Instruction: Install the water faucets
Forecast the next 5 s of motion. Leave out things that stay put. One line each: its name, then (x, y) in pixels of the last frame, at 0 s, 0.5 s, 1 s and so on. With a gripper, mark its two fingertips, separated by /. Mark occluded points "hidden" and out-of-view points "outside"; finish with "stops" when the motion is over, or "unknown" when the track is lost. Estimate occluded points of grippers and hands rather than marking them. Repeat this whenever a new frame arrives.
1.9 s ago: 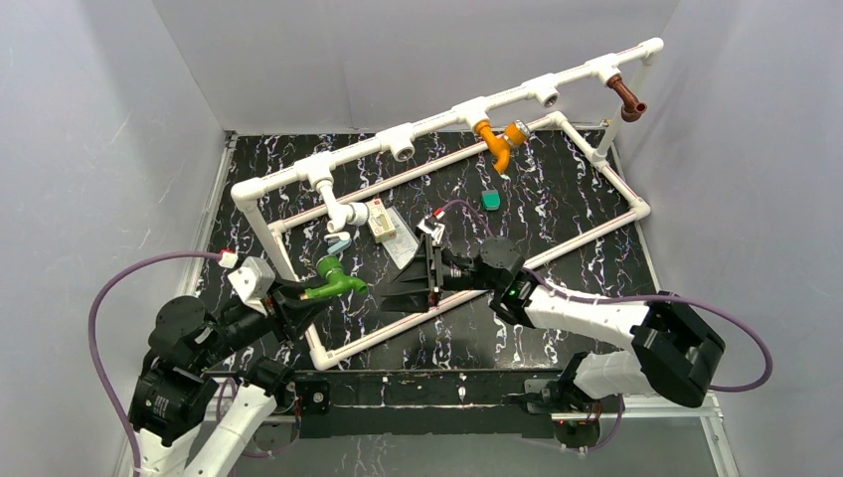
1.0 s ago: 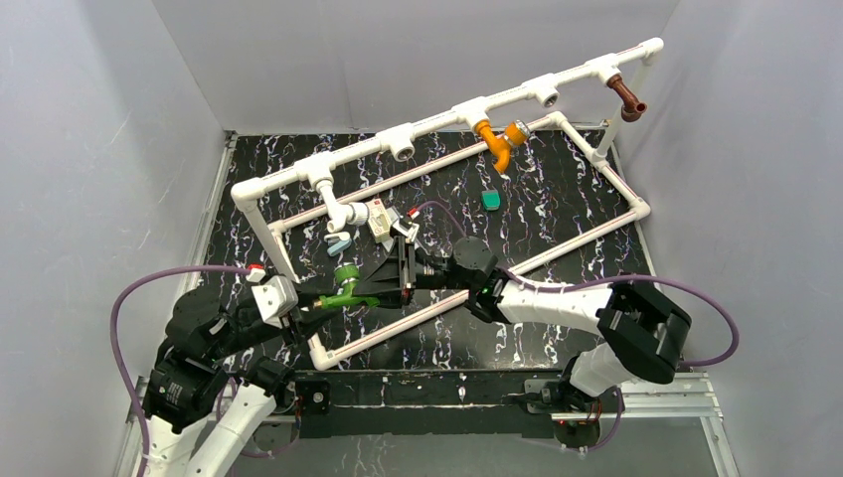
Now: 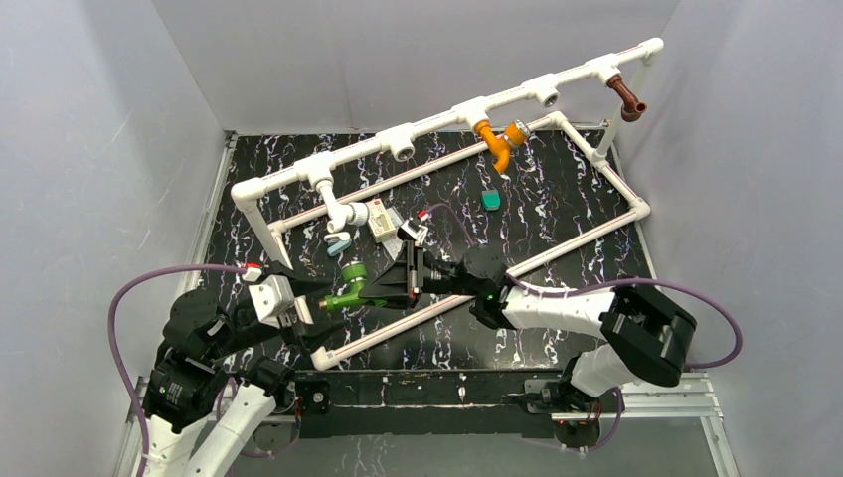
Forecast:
left gripper: (333, 282)/(345, 324) (337, 288)/(351, 327) (341, 301)/(350, 323) (343, 309)/(349, 321) stops

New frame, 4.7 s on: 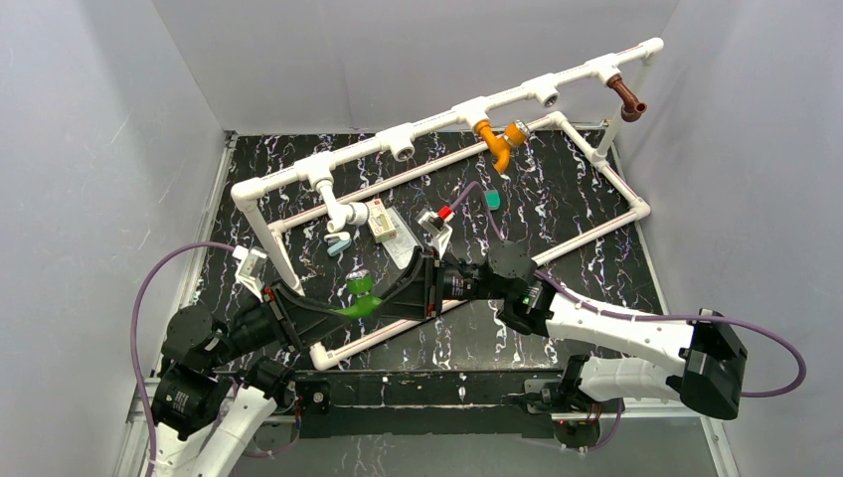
green faucet: (358, 296) (358, 296) (358, 296) (358, 296) (365, 296) (399, 265) (425, 243) (443, 229) (444, 222) (438, 219) (436, 213)
left gripper: (349, 310)/(353, 318) (349, 310)/(353, 318) (349, 310)/(353, 318) (348, 308)/(353, 318) (346, 303)/(354, 318) (321, 241)/(343, 261) (281, 181)/(322, 196) (229, 124)/(296, 123) (229, 108)/(301, 107) (241, 115)/(310, 114) (227, 130)/(300, 121)
right gripper: (373, 303)/(375, 312) (372, 303)/(375, 312) (371, 303)/(374, 312) (370, 302)/(373, 311) (377, 302)/(379, 311) (411, 270)/(407, 282) (437, 249)/(430, 261) (455, 236)/(446, 246) (456, 229)/(447, 240) (452, 227)/(443, 237) (453, 222)/(443, 231)

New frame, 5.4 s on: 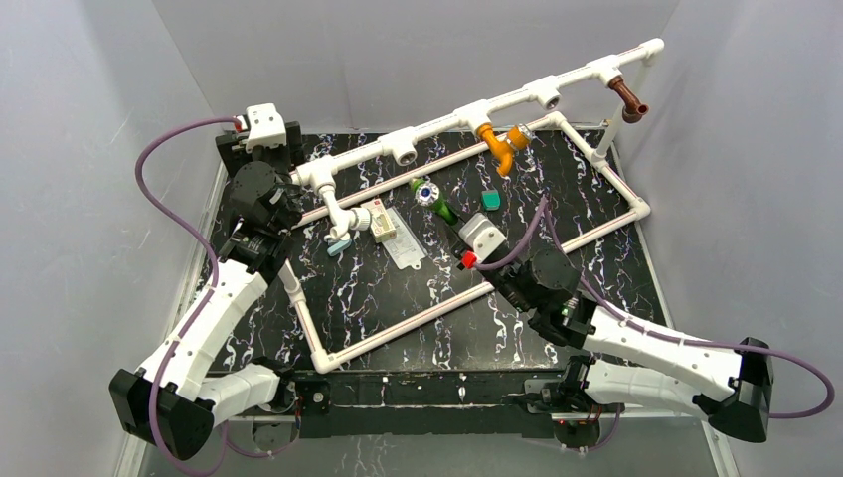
green faucet: (432, 200) (428, 186) (425, 180) (422, 178) (419, 178) (417, 178) (417, 177) (419, 176) (421, 173) stops
right gripper: (453, 213)/(443, 221) (452, 202)/(440, 208) (446, 195)/(434, 202) (442, 192)/(430, 199) (438, 189)/(427, 198) (434, 186)/(425, 197) (433, 189)/(423, 197) (433, 190)/(421, 195) (432, 186)/(418, 190) stops

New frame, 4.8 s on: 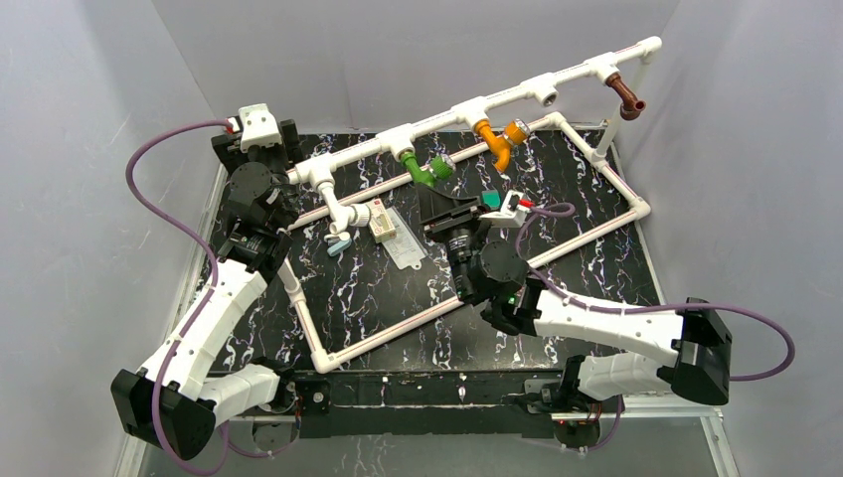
right gripper: (428, 186)/(419, 186) (426, 184)/(419, 188) (425, 182)/(420, 189) (428, 179)/(423, 187) (433, 176)/(427, 183) (442, 176)/(432, 186) (460, 184)/(438, 203) (478, 192)/(444, 221) (471, 191)/(445, 227) (451, 186)/(436, 211) (431, 182)/(428, 196)

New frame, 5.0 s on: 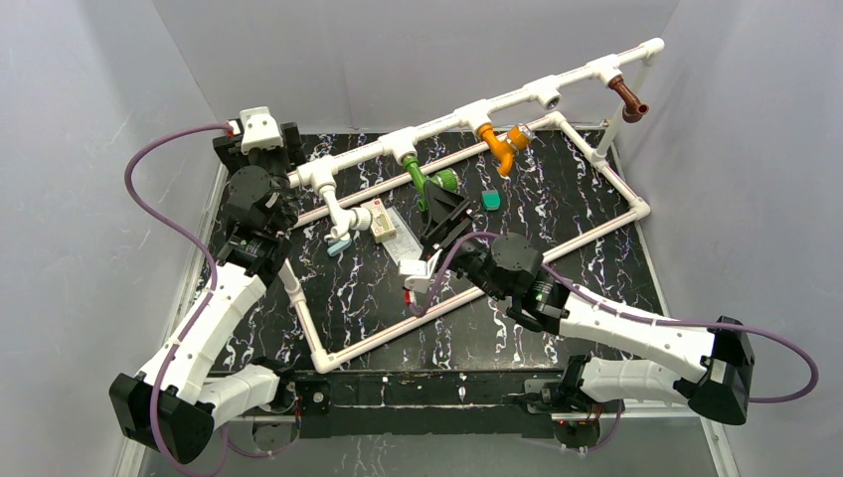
right gripper: (429, 182)/(427, 196) (431, 182)/(426, 197) (432, 183)/(425, 198) (440, 183)/(428, 196) (426, 187)/(418, 189) (427, 183)/(420, 188) (427, 183)/(420, 192) (428, 183)/(420, 198) (427, 186)/(419, 207) (437, 210)/(423, 216) (468, 198)/(440, 223)

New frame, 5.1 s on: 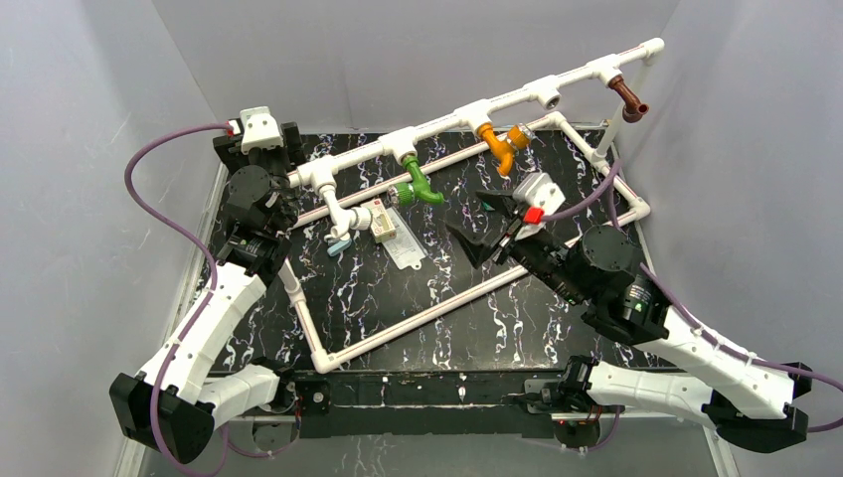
right gripper: (476, 192)/(445, 224) (460, 186)/(442, 224) (438, 181)/(429, 215) (426, 178)/(420, 204) (424, 175)/(419, 192) (427, 178)/(419, 192) (433, 186)/(419, 195) (429, 182)/(417, 187) (427, 178)/(420, 186) (427, 178)/(421, 188) (420, 184)/(419, 203)

